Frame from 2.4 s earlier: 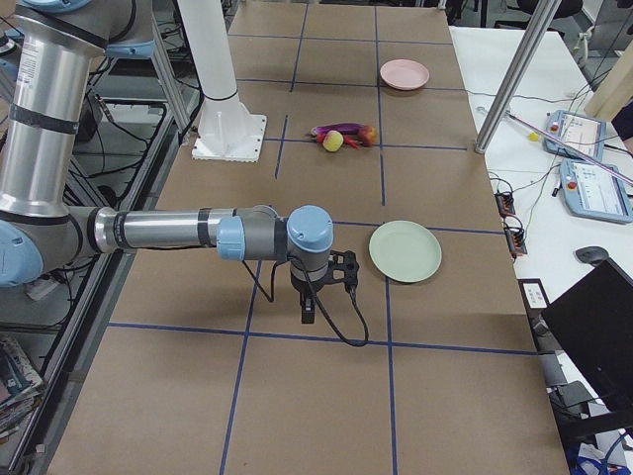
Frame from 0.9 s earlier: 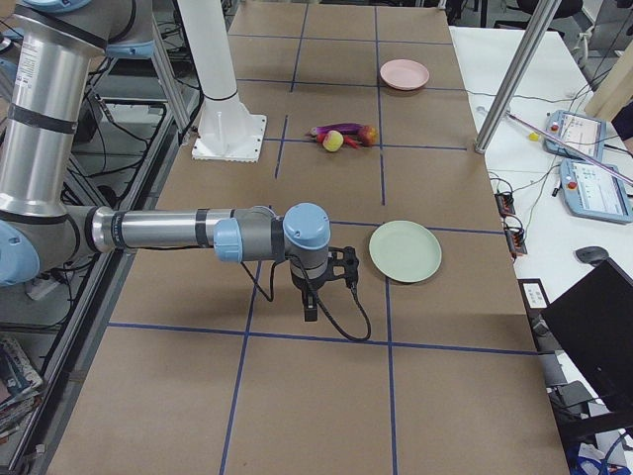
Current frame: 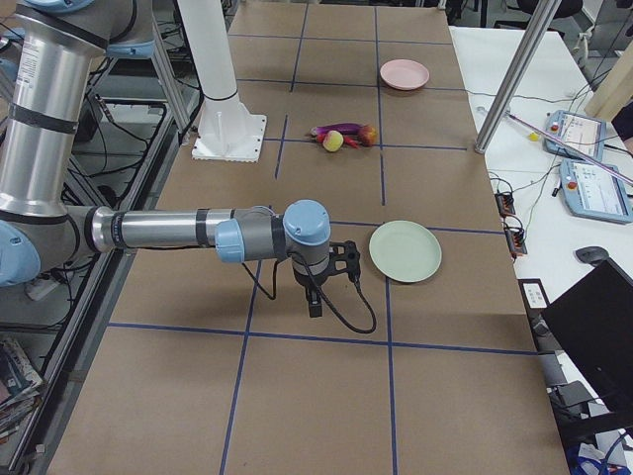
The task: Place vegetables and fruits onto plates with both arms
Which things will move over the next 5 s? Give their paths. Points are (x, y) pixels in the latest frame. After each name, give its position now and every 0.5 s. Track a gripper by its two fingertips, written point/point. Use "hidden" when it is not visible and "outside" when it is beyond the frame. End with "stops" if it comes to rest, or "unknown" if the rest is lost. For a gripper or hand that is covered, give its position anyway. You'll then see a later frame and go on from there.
yellow-pink peach: (333, 141) (333, 141) (333, 141) (333, 141) (333, 141) (333, 141) (333, 141) (333, 141) (365, 176) (396, 213) (413, 240)
robot's left gripper: outside outside outside outside outside outside outside outside outside/(339, 3) (352, 26)/(344, 30) (338, 80)/(334, 87)
robot's right gripper: (312, 277)/(316, 310) (324, 244)/(331, 273) (341, 168)/(342, 193) (336, 122)/(332, 142) (341, 120)/(335, 137) (340, 126)/(334, 142) (336, 134)/(331, 148) (335, 137)/(330, 149) (354, 162)/(354, 174) (400, 211)/(403, 225) (421, 244)/(425, 260)

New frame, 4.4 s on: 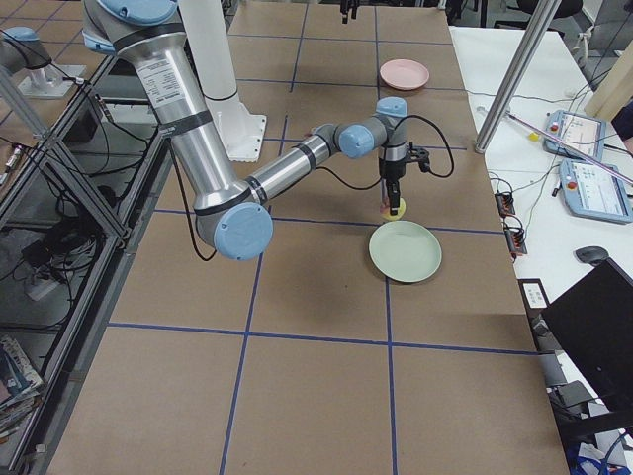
yellow-pink peach: (393, 208) (410, 234) (426, 260) stops
purple eggplant: hidden hidden (337, 130) (337, 130) (337, 130) (348, 120) (373, 96) (402, 69) (413, 62) stops
robot's left gripper: (352, 20)/(344, 24) (341, 70)/(336, 76) (335, 105)/(336, 115) (337, 120)/(339, 130) (336, 126)/(337, 134) (343, 125)/(343, 129) (380, 91)/(383, 95) (407, 63)/(409, 67) (411, 57)/(413, 62) (410, 53)/(414, 64) (407, 55)/(412, 67)
robot's right gripper: (391, 201)/(393, 214) (419, 242)/(423, 258) (424, 235)/(429, 256) (422, 225)/(428, 246) (422, 221)/(428, 242) (415, 196)/(417, 219) (385, 153)/(380, 174) (370, 129)/(357, 146) (367, 123)/(352, 136) (374, 121)/(357, 131) (378, 122)/(362, 133)

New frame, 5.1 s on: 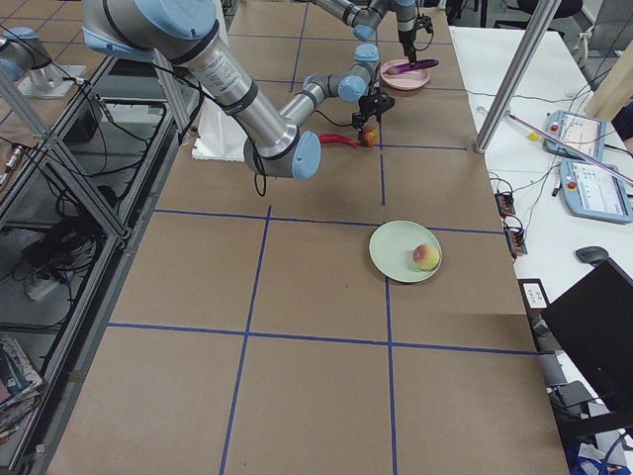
red-yellow pomegranate: (367, 136) (370, 136) (380, 145) (402, 177) (416, 205) (411, 224) (405, 239) (398, 246) (391, 254) stops
red chili pepper: (336, 140) (336, 140) (336, 140) (336, 140) (336, 140) (336, 140) (342, 133) (361, 112) (380, 92) (391, 84) (399, 79)
robot's left gripper: (406, 56)/(411, 68) (397, 65)/(403, 74) (376, 77)/(381, 84) (352, 99)/(353, 106) (346, 118)/(344, 128) (343, 130)/(341, 141) (341, 134)/(338, 143) (343, 133)/(343, 135) (378, 95)/(379, 97) (403, 61)/(404, 64) (407, 59)/(411, 67)
robot's right gripper: (377, 124)/(361, 134) (374, 130)/(358, 141) (385, 132)/(371, 142) (408, 162)/(397, 174) (420, 205)/(412, 220) (415, 227)/(408, 242) (407, 227)/(400, 244) (406, 214)/(398, 233) (391, 198)/(384, 219) (386, 193)/(378, 214) (383, 190)/(376, 212)

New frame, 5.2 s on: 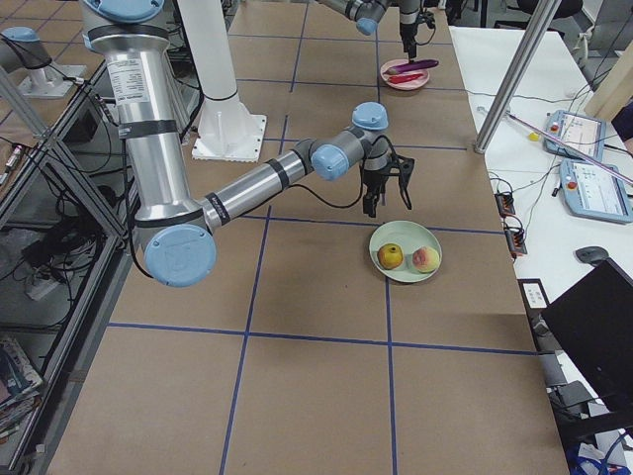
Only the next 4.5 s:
robot's left gripper: (405, 53)/(409, 64) (388, 24)/(385, 35) outside/(368, 7) outside outside outside outside outside outside outside
robot's right gripper: (382, 194)/(373, 217) (372, 227)/(370, 254) (343, 268)/(346, 301) (317, 277)/(319, 311) (311, 279)/(311, 313) (310, 276)/(311, 310) (301, 280)/(300, 314) (301, 281)/(300, 316) (310, 285)/(310, 319) (314, 282)/(315, 316)

